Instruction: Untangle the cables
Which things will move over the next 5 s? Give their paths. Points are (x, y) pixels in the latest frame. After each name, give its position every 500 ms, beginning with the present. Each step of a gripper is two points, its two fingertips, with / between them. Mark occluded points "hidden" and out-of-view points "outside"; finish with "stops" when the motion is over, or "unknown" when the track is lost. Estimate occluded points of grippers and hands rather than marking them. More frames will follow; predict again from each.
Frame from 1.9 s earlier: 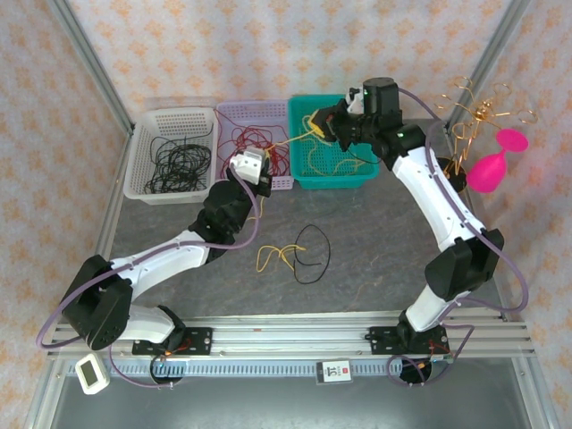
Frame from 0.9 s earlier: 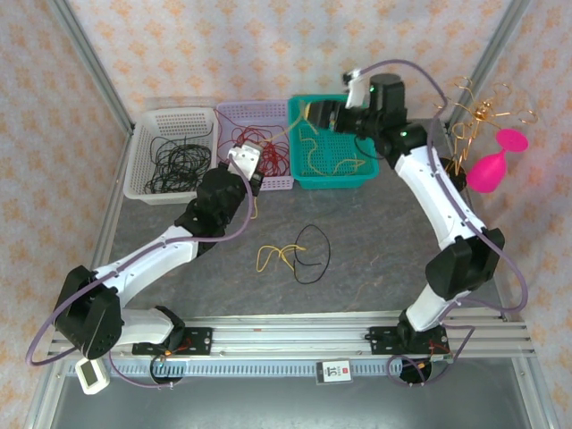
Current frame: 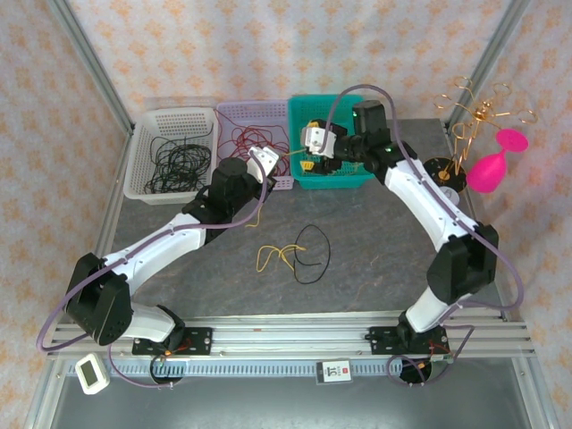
yellow cable: (288, 165) (293, 172) (317, 141) (333, 130) (331, 130) (328, 131) stops
robot's left gripper: (270, 163)/(271, 163) (274, 161)/(275, 161) (261, 149)/(283, 163) (235, 153)/(261, 164) (232, 165)/(258, 174) (232, 167)/(258, 176) (231, 170)/(257, 179) (236, 179)/(256, 187) (246, 237)/(260, 240) (251, 252)/(264, 256) (259, 249)/(260, 250)
robot's right gripper: (302, 161)/(306, 134) (300, 152)/(300, 146) (324, 132)/(324, 132) (345, 130)/(345, 130) (350, 126)/(350, 126) (347, 134)/(347, 134) (343, 150)/(346, 149) (338, 138)/(351, 135) (343, 126)/(359, 125) (342, 158)/(356, 157) (340, 160)/(353, 159)

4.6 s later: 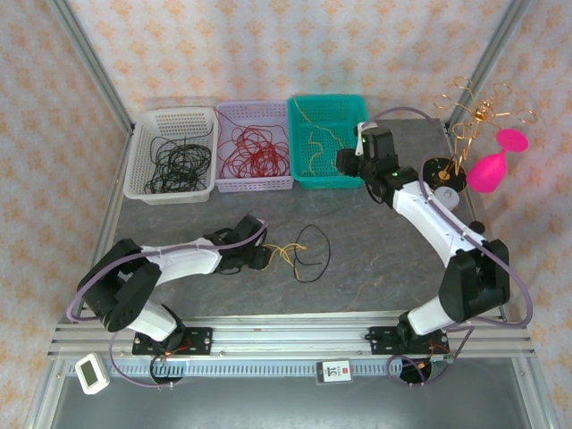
yellow cable: (282, 256) (284, 252) (277, 230) (279, 231) (281, 232) (283, 230) (285, 227) (285, 225) (285, 227) (286, 230) (287, 232)
black cable: (311, 255) (311, 255) (305, 247) (302, 247) (298, 247) (302, 247) (307, 246) (299, 238) (300, 249) (306, 246) (307, 247)
robot's left gripper: (252, 251)/(265, 255) (262, 248)/(262, 248) (255, 222)/(255, 222) (253, 218)/(254, 218) (256, 220)/(256, 220) (247, 204)/(247, 204) (260, 206)/(260, 207) (261, 211)/(261, 211) (261, 212)/(261, 212) (263, 214)/(263, 215) (264, 217)/(264, 217)
robot's right gripper: (342, 156)/(356, 156) (340, 161)/(352, 160) (301, 211)/(311, 210) (306, 212)/(317, 210) (308, 232)/(321, 224) (325, 222)/(325, 222) (312, 231)/(322, 223) (314, 226)/(323, 219) (325, 234)/(335, 228) (308, 244)/(316, 233) (310, 229)/(317, 221)

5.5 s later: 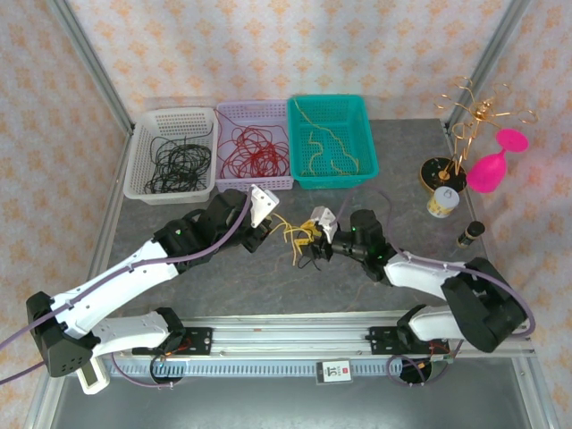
yellow cable: (289, 233) (275, 213) (275, 195) (284, 201) (290, 206) (282, 198) (272, 192) (278, 205) (280, 216) (287, 202) (306, 152)
black cable: (307, 250) (316, 225) (327, 240) stops
robot's left gripper: (267, 217)/(267, 217) (251, 203)/(251, 204) (238, 180)/(238, 180) (261, 195)/(262, 195) (262, 195)/(263, 195) (245, 187)/(245, 187) (239, 179)/(239, 179) (256, 196)/(256, 196) (259, 201)/(259, 201) (254, 191)/(255, 191) (280, 123)/(280, 123)
robot's right gripper: (296, 241)/(302, 228) (316, 210)/(316, 210) (341, 227)/(349, 228) (296, 216)/(304, 211) (291, 230)/(293, 228) (311, 225)/(311, 225) (315, 231)/(322, 228) (308, 181)/(320, 182) (296, 209)/(301, 214) (316, 205)/(322, 211) (379, 164)/(395, 173)

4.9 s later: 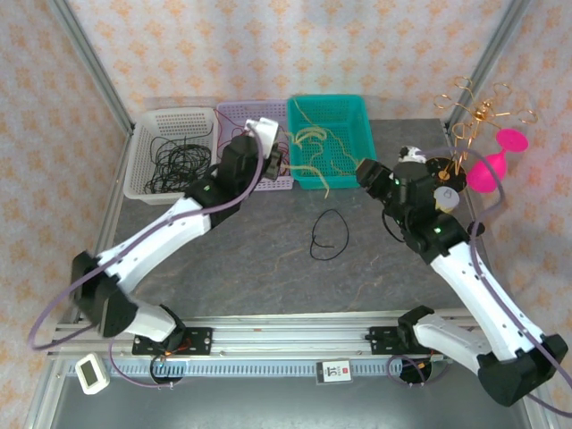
yellow cable: (304, 152) (313, 153) (320, 153) stops
black cable: (329, 237) (329, 237) (329, 237) (327, 233) (316, 210) (299, 227) (277, 204) (250, 172) (207, 116) (183, 130) (173, 150)
robot's left gripper: (270, 141)/(270, 141) (301, 122)/(301, 122) (294, 141)/(313, 143) (264, 142)/(287, 144) (256, 193)/(277, 201) (282, 199)/(299, 217) (290, 205)/(291, 205) (235, 153)/(236, 153) (190, 103)/(191, 103) (146, 103)/(147, 103) (175, 123)/(176, 123)
robot's right gripper: (364, 164)/(379, 172) (378, 181)/(395, 189) (351, 232)/(368, 236) (341, 227)/(350, 228) (332, 199)/(332, 199) (312, 207)/(312, 207) (309, 213)/(311, 211) (332, 206)/(348, 199) (355, 198)/(373, 195) stops

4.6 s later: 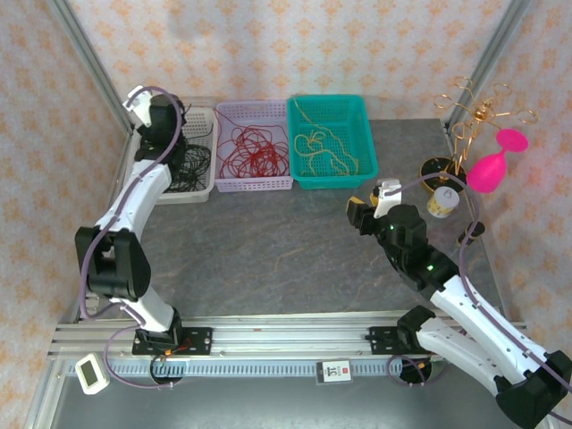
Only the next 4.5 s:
black cable: (179, 134) (172, 154) (170, 156) (170, 157) (175, 162) stops
robot's left gripper: (150, 111)/(151, 110) (176, 128)/(177, 128) (168, 132)/(169, 131) (163, 127)/(164, 126) (171, 159)/(197, 144) (194, 183)/(226, 175) (155, 214)/(188, 206) (159, 216)/(191, 210) (162, 195)/(194, 190) (163, 195)/(195, 190)
robot's right gripper: (353, 199)/(371, 196) (352, 200)/(369, 197) (350, 203)/(367, 201) (349, 205)/(366, 202) (356, 203)/(376, 203) (395, 211)/(418, 218) (404, 206)/(427, 214) (391, 192)/(421, 200) stops

